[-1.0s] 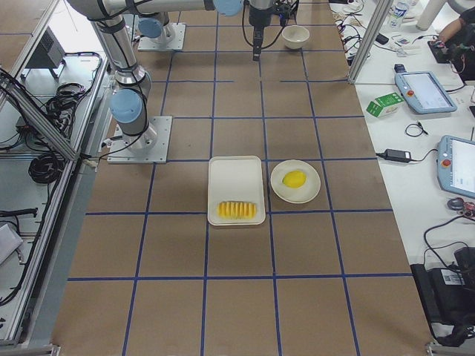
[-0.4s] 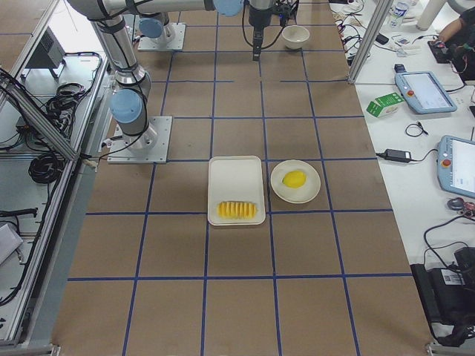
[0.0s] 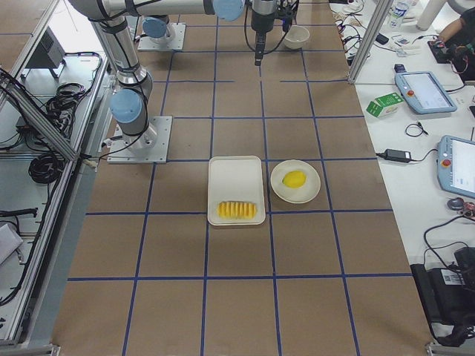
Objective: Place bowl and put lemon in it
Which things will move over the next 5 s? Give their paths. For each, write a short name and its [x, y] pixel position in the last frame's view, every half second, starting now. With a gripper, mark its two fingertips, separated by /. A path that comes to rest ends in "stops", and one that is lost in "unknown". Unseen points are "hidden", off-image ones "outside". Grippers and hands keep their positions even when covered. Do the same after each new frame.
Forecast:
white bowl: [295, 37] hidden hidden [295, 37] [295, 38] [291, 42] [281, 53] [268, 68] [263, 72] stops
yellow lemon: [294, 179] [294, 179] [294, 179] [294, 179] [294, 179] [294, 179] [294, 177] [291, 164] [285, 131] [279, 92] [274, 69]
left gripper: [258, 65]/[258, 60] [269, 93]/[269, 87] [281, 125]/[282, 117] [291, 160]/[291, 151] [295, 181]/[294, 172] [294, 186]/[293, 176] [293, 186]/[292, 176] [289, 172]/[289, 163] [281, 139]/[282, 130] [276, 99]/[276, 91] [271, 76]/[272, 68]
right gripper: outside outside outside [293, 36]/[293, 31] [293, 35]/[293, 32] [289, 40]/[289, 37] [280, 50]/[280, 47] [267, 63]/[267, 59] [262, 63]/[262, 58] outside outside

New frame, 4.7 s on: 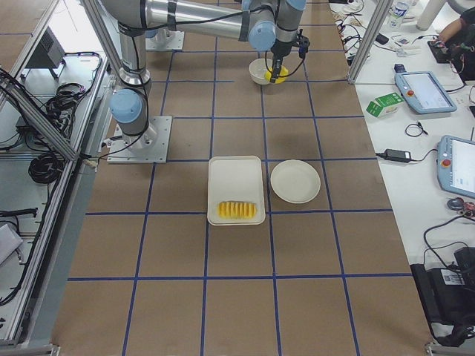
yellow lemon: [277, 74] [272, 65] [269, 64] [266, 67] [263, 70] stops
left gripper: [273, 82]/[274, 73] [269, 72]/[270, 64] [266, 70]/[266, 63] [263, 73]/[264, 66] [261, 75]/[262, 68] [261, 76]/[262, 69] [262, 75]/[262, 68] [264, 73]/[264, 66] [266, 70]/[266, 64] [266, 68]/[266, 62] [262, 67]/[262, 62]

